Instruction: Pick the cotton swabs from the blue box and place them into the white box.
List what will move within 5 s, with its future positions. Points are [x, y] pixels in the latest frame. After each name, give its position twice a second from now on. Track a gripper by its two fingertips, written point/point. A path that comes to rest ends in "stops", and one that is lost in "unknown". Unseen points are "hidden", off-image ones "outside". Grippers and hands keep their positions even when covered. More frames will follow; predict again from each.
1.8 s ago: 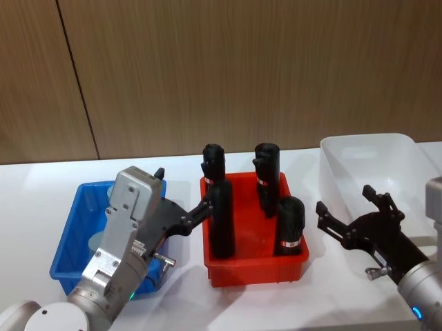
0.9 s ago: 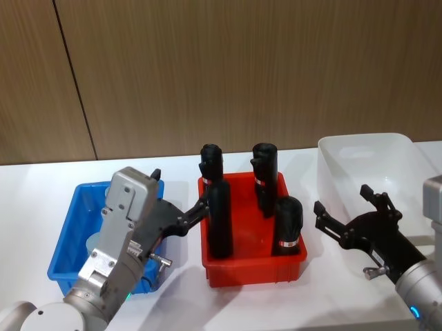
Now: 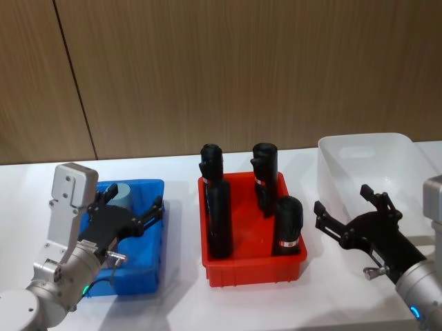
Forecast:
cotton swab jar with blue lid: hidden hidden hidden [104, 252] [104, 252] [104, 252] [106, 252] [111, 245] [120, 224] [143, 216] [166, 212]
robot's left gripper: [116, 192]/[158, 204] [101, 208]/[142, 215] [91, 225]/[132, 229] [87, 236]/[128, 237] [80, 239]/[122, 240] [80, 242]/[121, 243] [92, 239]/[118, 239] [95, 231]/[122, 232] [107, 207]/[133, 212] [129, 190]/[154, 199] [157, 188]/[180, 202]

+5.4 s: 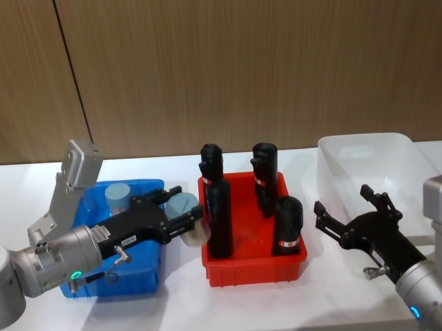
cotton swab jar with blue lid: [187, 219] [205, 230] [222, 241] [225, 244] [226, 245] [226, 245] [226, 245] [227, 245] [228, 245] [226, 244] [224, 243]
robot's left gripper: [179, 195]/[199, 211] [208, 209]/[223, 229] [219, 215]/[232, 236] [222, 216]/[234, 238] stops
robot's right gripper: [317, 204]/[362, 188] [317, 204]/[362, 188] [317, 204]/[362, 188] [312, 206]/[355, 187] [294, 219]/[332, 193] [272, 243]/[302, 208] [248, 260]/[274, 221] [233, 269]/[256, 229] [219, 273]/[241, 233] [207, 267]/[227, 233] [204, 260]/[219, 235]

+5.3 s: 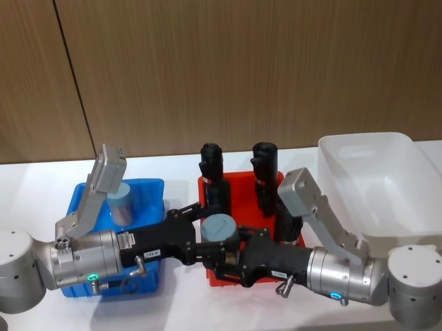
cotton swab jar with blue lid: [222, 243] [246, 235] [296, 218] [341, 194] [367, 173] [374, 196] [375, 223] [378, 231] [374, 230] hidden hidden
robot's left gripper: [220, 213]/[237, 243] [219, 212]/[238, 245] [219, 212]/[238, 245] [219, 212]/[238, 245] [219, 212]/[238, 245] [219, 212]/[238, 245] [219, 212]/[238, 245] [217, 210]/[239, 242] [210, 205]/[238, 235] [201, 198]/[234, 227] [189, 191]/[226, 217]
robot's right gripper: [204, 259]/[219, 234] [224, 252]/[240, 229] [271, 235]/[289, 214] [325, 202]/[346, 185] [353, 176]/[376, 163] [362, 176]/[384, 166] [361, 179]/[396, 166] [354, 183]/[390, 169] [339, 192]/[376, 176] [325, 199]/[365, 183] [318, 203]/[362, 187]

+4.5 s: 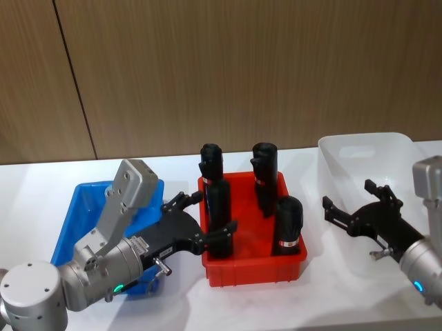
robot's left gripper: [201, 198]/[234, 227] [189, 191]/[226, 217] [175, 183]/[216, 206] [160, 176]/[205, 197] stops
robot's right gripper: [325, 199]/[365, 183] [318, 203]/[362, 187] [317, 204]/[362, 188] [318, 203]/[362, 187] [317, 204]/[362, 188] [311, 212]/[354, 195] [293, 222]/[332, 204] [279, 224]/[315, 205] [273, 224]/[307, 207] [272, 221]/[296, 209] [274, 214]/[288, 206]

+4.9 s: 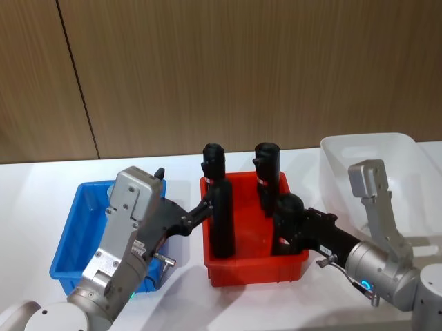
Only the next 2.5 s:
black folded umbrella: [287, 228] [289, 207] [325, 162] [359, 142] [377, 161] [383, 181]
robot's right gripper: [274, 216]/[289, 208] [279, 188]/[292, 181] [312, 140]/[326, 134] [355, 116]/[371, 111] [373, 133]/[388, 129] [378, 147]/[406, 141]

